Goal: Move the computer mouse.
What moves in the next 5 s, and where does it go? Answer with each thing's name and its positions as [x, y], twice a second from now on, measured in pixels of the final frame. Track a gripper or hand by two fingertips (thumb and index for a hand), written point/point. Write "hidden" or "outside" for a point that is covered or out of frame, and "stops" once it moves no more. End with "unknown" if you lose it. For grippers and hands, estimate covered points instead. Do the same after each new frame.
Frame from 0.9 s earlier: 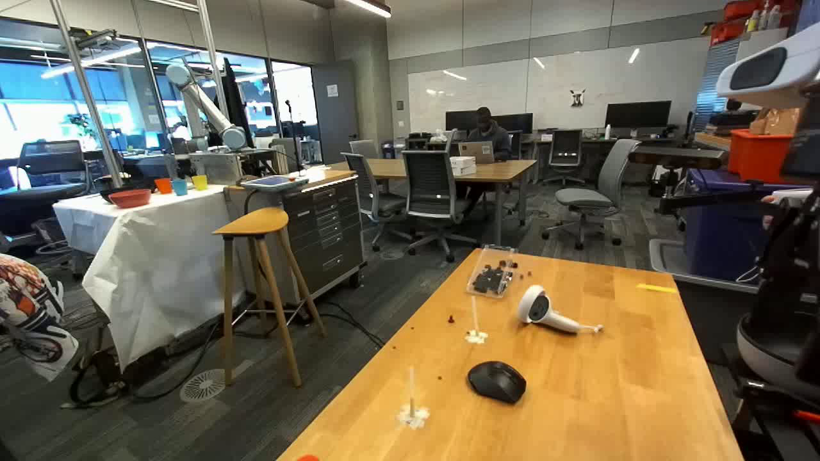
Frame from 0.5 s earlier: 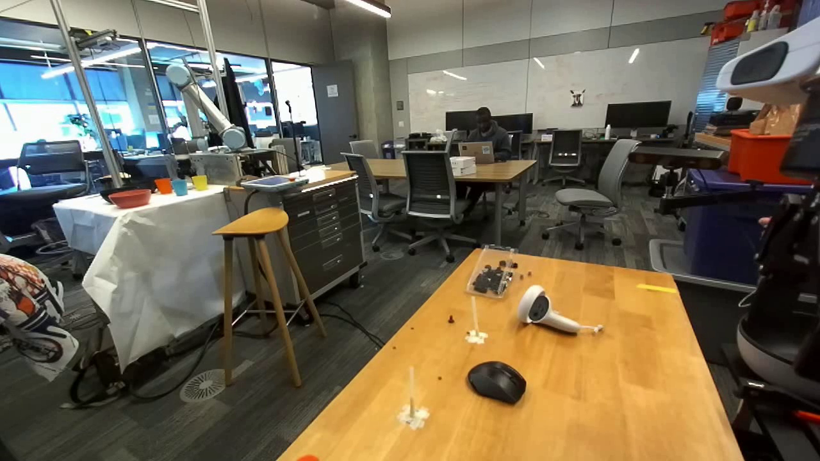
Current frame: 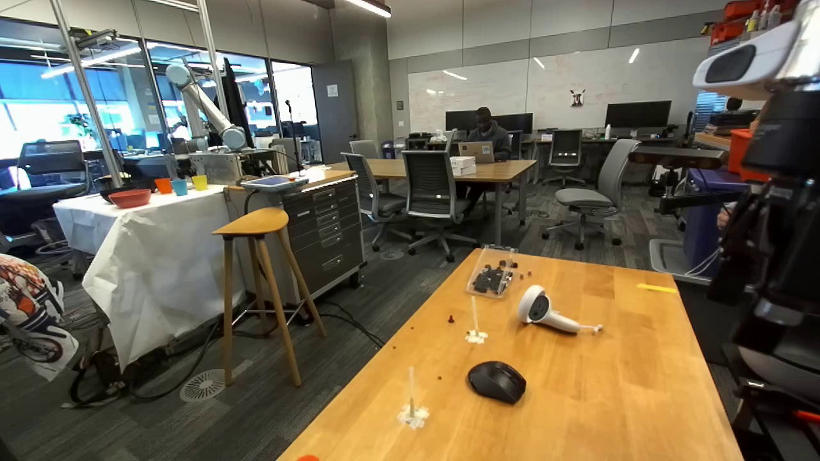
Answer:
human hand: [733, 209]/[719, 216] [699, 216]/[685, 226] [673, 234]/[660, 242] [657, 254]/[644, 259] [652, 268]/[639, 274] outside outside outside outside outside outside
gripper: [717, 300]/[745, 343] [624, 226]/[612, 244] [574, 247]/[561, 257] [539, 275]/[538, 275] [526, 303]/[525, 303] [522, 332]/[521, 333] [528, 359]/[527, 359] [528, 371]/[527, 371] [525, 382]/[525, 382] [522, 383]/[522, 383] [505, 370]/[505, 370]

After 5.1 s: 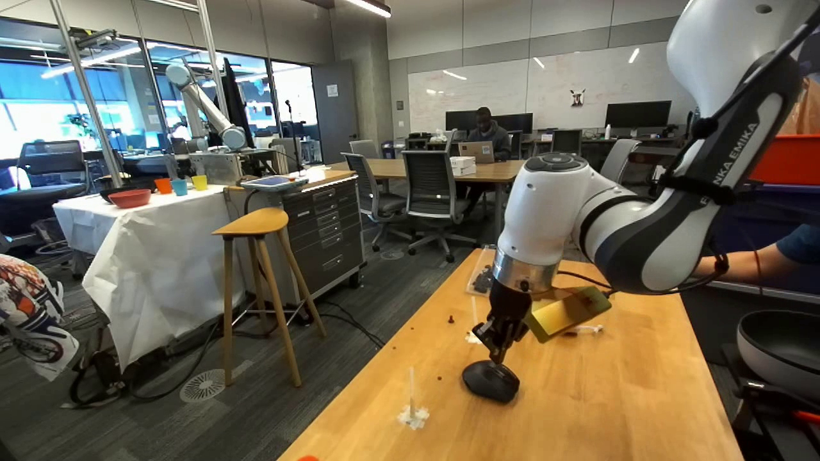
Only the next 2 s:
human hand: outside outside [682, 205]/[667, 216] [688, 193]/[674, 205] [691, 191]/[676, 202]
gripper: [497, 360]/[496, 360] [472, 324]/[471, 324] [500, 302]/[499, 302] [542, 245]/[542, 246] [558, 219]/[556, 222]

